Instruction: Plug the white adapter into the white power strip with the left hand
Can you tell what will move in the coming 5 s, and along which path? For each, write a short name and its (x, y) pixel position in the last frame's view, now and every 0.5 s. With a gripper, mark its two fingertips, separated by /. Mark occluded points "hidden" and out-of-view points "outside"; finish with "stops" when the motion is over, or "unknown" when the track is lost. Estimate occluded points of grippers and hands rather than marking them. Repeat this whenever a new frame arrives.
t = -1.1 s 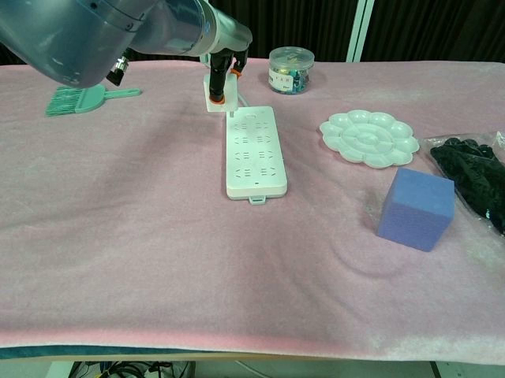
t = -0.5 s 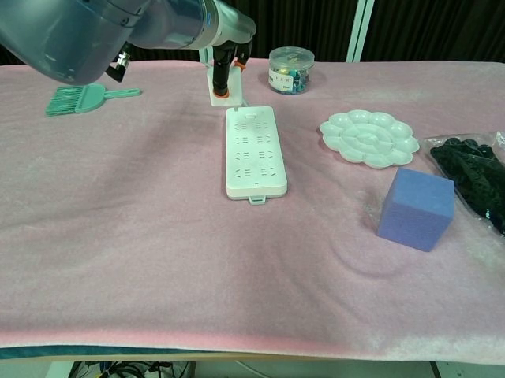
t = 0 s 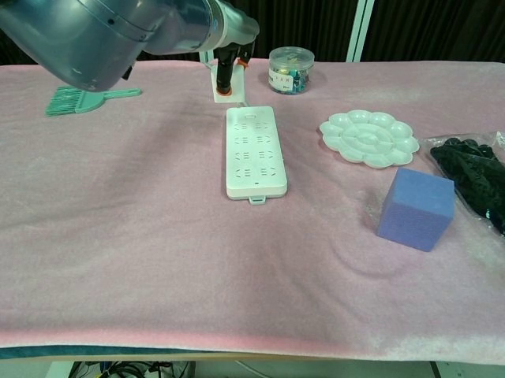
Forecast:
white adapter: (228, 84) (235, 99) (235, 105) (236, 107) (239, 111) (238, 113) (241, 113) stops
gripper with orange fingertips: (226, 94)/(241, 69) (232, 109)/(247, 86) (232, 115)/(247, 92) (232, 118)/(247, 95) (235, 121)/(249, 98) (235, 125)/(250, 102) (238, 126)/(253, 106) (241, 131)/(259, 105) (245, 130)/(272, 91) (200, 99)/(234, 44) (21, 87)/(54, 4)

